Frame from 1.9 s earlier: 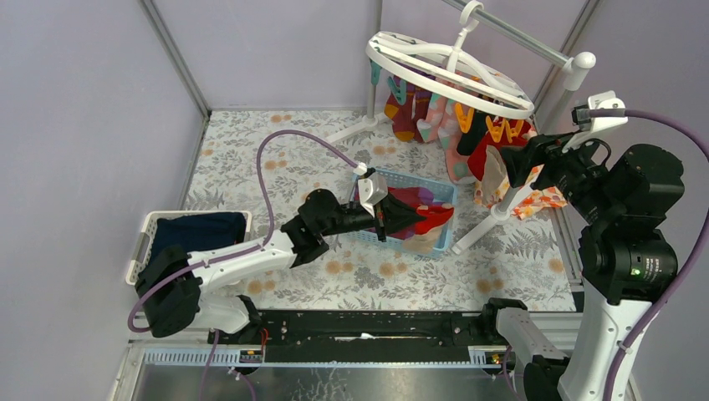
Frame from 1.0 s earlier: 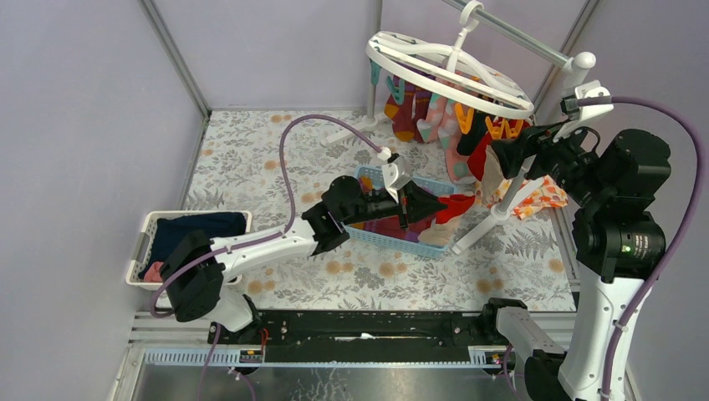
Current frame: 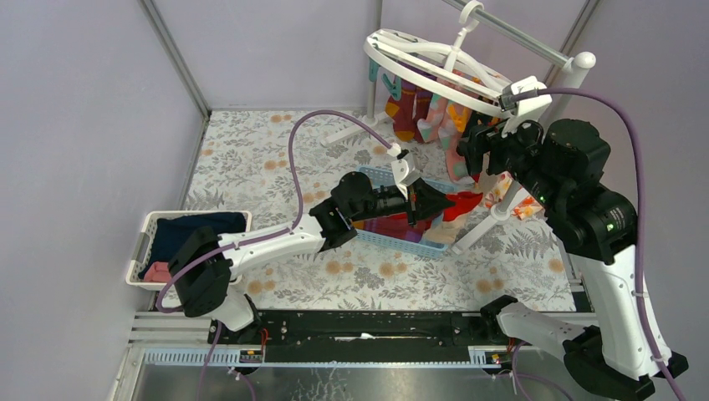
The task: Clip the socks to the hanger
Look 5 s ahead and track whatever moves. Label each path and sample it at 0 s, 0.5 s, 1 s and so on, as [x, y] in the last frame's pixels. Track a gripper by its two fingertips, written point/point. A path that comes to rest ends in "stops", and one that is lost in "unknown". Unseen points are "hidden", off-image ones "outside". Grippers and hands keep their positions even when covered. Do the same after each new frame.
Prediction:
red and beige sock: [452, 217] [450, 237] [471, 274] [494, 286] [493, 284] [492, 283] [488, 278] [460, 246] [433, 220] [418, 227] [418, 233]
robot's left gripper: [456, 200]/[456, 200] [444, 224]/[444, 224] [468, 254]/[468, 254] [489, 272]/[489, 272] [490, 272]/[490, 272] [489, 268]/[489, 268] [484, 268]/[484, 268] [469, 258]/[469, 258] [430, 209]/[430, 209] [412, 210]/[412, 210] [410, 213]/[410, 213]
robot's right gripper: [460, 141]/[493, 127] [474, 193]/[513, 167] [446, 204]/[471, 189] [445, 186]/[465, 177] [450, 188]/[469, 179] [450, 180]/[469, 174] [452, 189]/[469, 182] [453, 185]/[476, 164] [448, 218]/[479, 196] [430, 230]/[449, 201] [425, 220]/[427, 214]

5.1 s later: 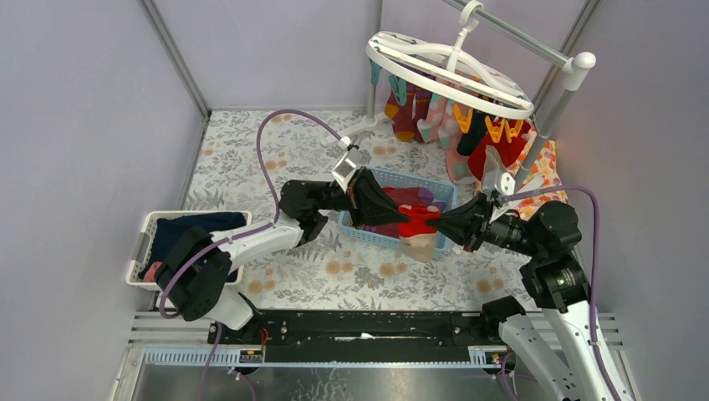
red and beige sock: [419, 234] [462, 222] [492, 217] [497, 215] [497, 215] [497, 215] [497, 216] [497, 216] [497, 215] [496, 214] [488, 202]
robot's left gripper: [411, 213]/[410, 214] [393, 160]/[399, 187] [449, 162]/[472, 175] [464, 154]/[495, 157] [476, 137]/[505, 137] [475, 125]/[502, 124] [478, 124]/[501, 123] [481, 122]/[502, 121] [483, 118]/[502, 117] [486, 117]/[497, 116] [482, 116]/[492, 115]
robot's right gripper: [426, 219]/[427, 219] [467, 213]/[467, 213] [509, 206]/[509, 206] [510, 205]/[510, 205] [509, 205]/[509, 205] [510, 206]/[510, 206] [510, 207]/[510, 207] [510, 207]/[510, 207] [509, 208]/[509, 208] [508, 208]/[508, 208] [497, 187]/[497, 187]

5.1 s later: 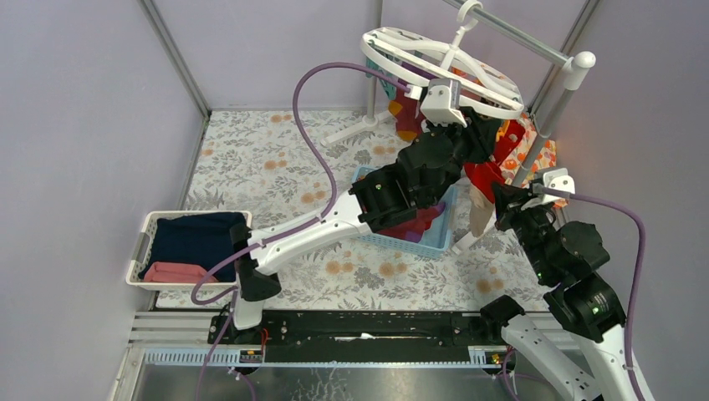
red and beige sock: [483, 197] [481, 187] [479, 187] [475, 186] [477, 186] [478, 185] [479, 182] stops
robot's left gripper: [479, 116]/[489, 116] [475, 118]/[485, 117] [474, 123]/[483, 123] [470, 118]/[480, 118] [470, 120]/[480, 119] [469, 121]/[479, 120] stops
robot's right gripper: [494, 182]/[494, 182] [495, 164]/[495, 164] [491, 160]/[491, 160] [488, 160]/[488, 160] [491, 159]/[491, 159] [494, 159]/[494, 159] [495, 159]/[495, 159] [493, 158]/[493, 158] [491, 158]/[491, 158] [485, 157]/[485, 157] [486, 152]/[486, 152]

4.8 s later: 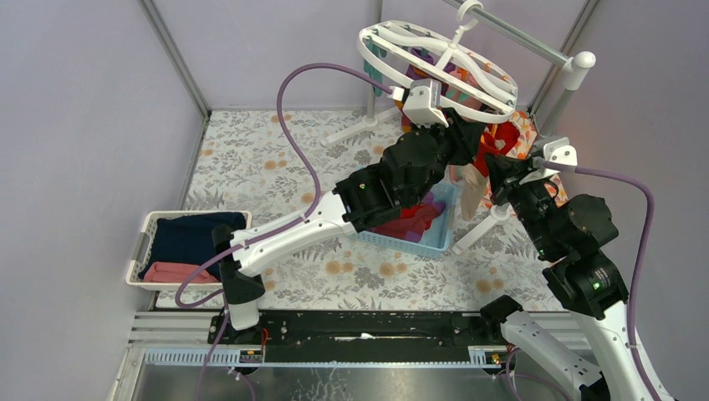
red and beige sock: [475, 179] [472, 182] [468, 181] [458, 166] stops
maroon sock with orange cuff: [390, 226] [390, 226] [390, 226] [390, 226] [390, 226] [390, 226] [390, 226] [392, 225] [391, 218] [386, 210] [382, 204]
robot's left gripper: [465, 122]/[474, 121] [458, 132]/[482, 130] [423, 150]/[459, 154] [371, 194]/[395, 215] [368, 204]/[386, 222] [389, 174]/[403, 187] [422, 196]/[434, 208] [422, 207]/[430, 215] [419, 205]/[419, 205] [384, 183]/[384, 183] [378, 175]/[378, 175]
robot's right gripper: [486, 152]/[486, 152] [485, 153]/[488, 152] [475, 176]/[508, 165] [469, 218]/[507, 203] [451, 235]/[483, 219] [430, 236]/[458, 216] [440, 229]/[471, 213] [441, 230]/[471, 213] [441, 230]/[471, 213] [441, 230]/[471, 213] [433, 235]/[462, 216]

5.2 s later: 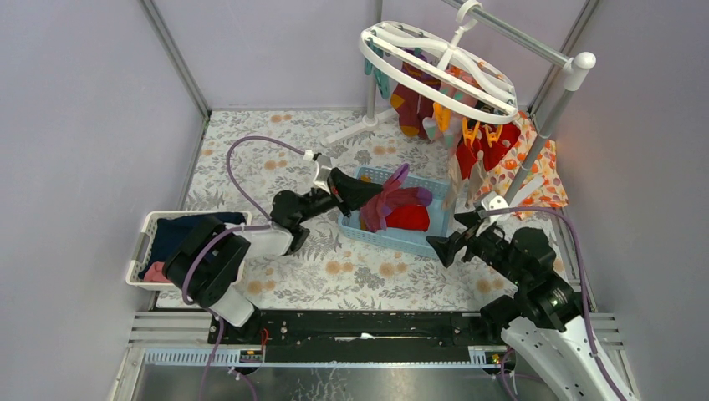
maroon sock with orange cuff: [380, 202] [382, 190] [380, 186] [376, 183] [373, 181] [369, 180] [369, 186] [380, 232] [379, 230] stops
robot's left gripper: [383, 184]/[383, 184] [381, 168]/[381, 168] [376, 151]/[376, 151] [372, 149]/[372, 149] [368, 150]/[368, 150] [362, 154]/[362, 154] [359, 155]/[359, 155] [352, 172]/[360, 167] [348, 220]/[359, 232] [368, 236]/[379, 244] [381, 238]/[381, 238]
robot's right gripper: [427, 237]/[453, 216] [412, 226]/[435, 202] [388, 232]/[406, 206] [376, 236]/[393, 210] [370, 229]/[384, 210] [378, 213]/[378, 213] [378, 220]/[378, 220] [384, 218]/[384, 218] stops

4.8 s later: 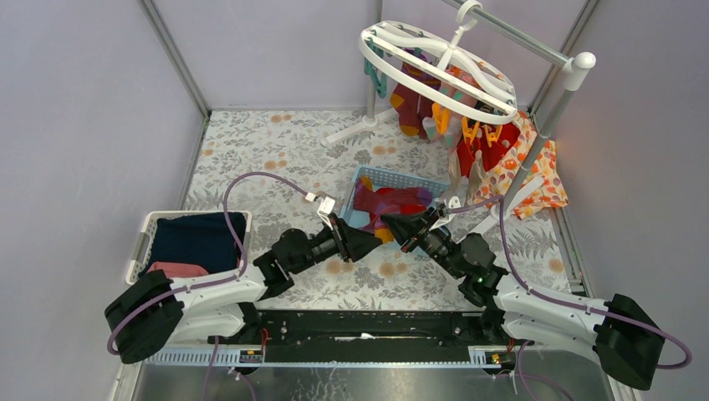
maroon sock with orange cuff: [378, 229] [367, 230] [364, 232] [363, 231] [361, 229] [358, 229] [358, 229] [361, 228] [370, 232] [377, 235] [379, 236]
robot's left gripper: [377, 236]/[383, 239] [370, 226]/[370, 226] [356, 218]/[356, 218] [356, 211]/[356, 211] [353, 207]/[353, 207] [352, 211]/[352, 211] [351, 211]/[351, 211] [350, 216]/[346, 207] [323, 205]/[327, 224] [347, 201]/[354, 230] [375, 212]/[379, 247]
robot's right gripper: [382, 214]/[382, 214] [387, 231]/[399, 216] [391, 247]/[411, 217] [385, 253]/[404, 221] [363, 251]/[378, 218] [360, 229]/[367, 217] [359, 225]/[365, 215] [366, 217]/[366, 217] [383, 227]/[383, 227] [393, 223]/[393, 223] [392, 228]/[392, 228]

